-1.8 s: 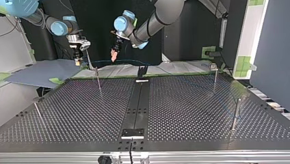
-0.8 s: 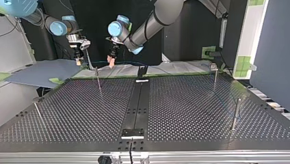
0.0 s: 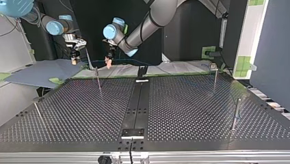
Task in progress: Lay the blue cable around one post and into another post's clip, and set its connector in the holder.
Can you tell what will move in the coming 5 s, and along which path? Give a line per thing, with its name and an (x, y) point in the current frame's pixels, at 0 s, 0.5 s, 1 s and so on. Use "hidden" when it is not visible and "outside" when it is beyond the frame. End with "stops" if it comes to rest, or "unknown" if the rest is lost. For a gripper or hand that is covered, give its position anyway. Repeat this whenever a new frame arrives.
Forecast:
blue cable with connector: (176, 77) (173, 80) (172, 80) stops
robot's left gripper: (108, 62) (108, 64) (110, 64) (108, 70) (109, 68) (112, 66) (111, 68) stops
robot's right gripper: (76, 62) (70, 61) (66, 64) (68, 66) stops

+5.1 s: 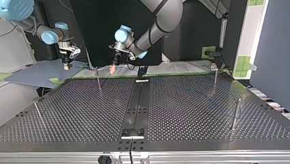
robot's left gripper: (113, 69) (113, 68) (114, 70) (113, 72) (114, 74) (113, 74) (110, 72) (114, 70) (115, 61) (112, 62) (111, 62)

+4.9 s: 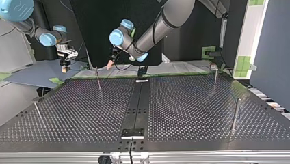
robot's left gripper: (111, 62) (112, 62) (112, 63) (113, 63) (113, 64) (117, 68) (112, 67) (115, 68) (133, 68) (152, 74) (175, 73)

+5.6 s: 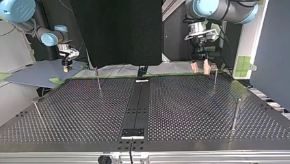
blue cable with connector: (170, 82) (170, 82) (170, 82) (170, 82) (170, 82) (170, 82) (170, 82) (169, 82) (168, 82) (163, 85) (159, 89)
robot's left gripper: (200, 67) (216, 77) (241, 91) (241, 97) (234, 99) (234, 100) (233, 102) (230, 102) stops
robot's right gripper: (68, 69) (69, 69) (69, 69) (70, 69) (70, 69) (70, 69) (69, 70) (67, 73) (62, 72) (59, 78) (52, 88)

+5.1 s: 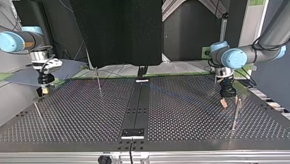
robot's right gripper: (49, 89) (45, 89) (42, 90) (36, 92) (34, 96) (38, 95) (39, 96) (37, 96) (39, 96) (37, 97) (37, 97)

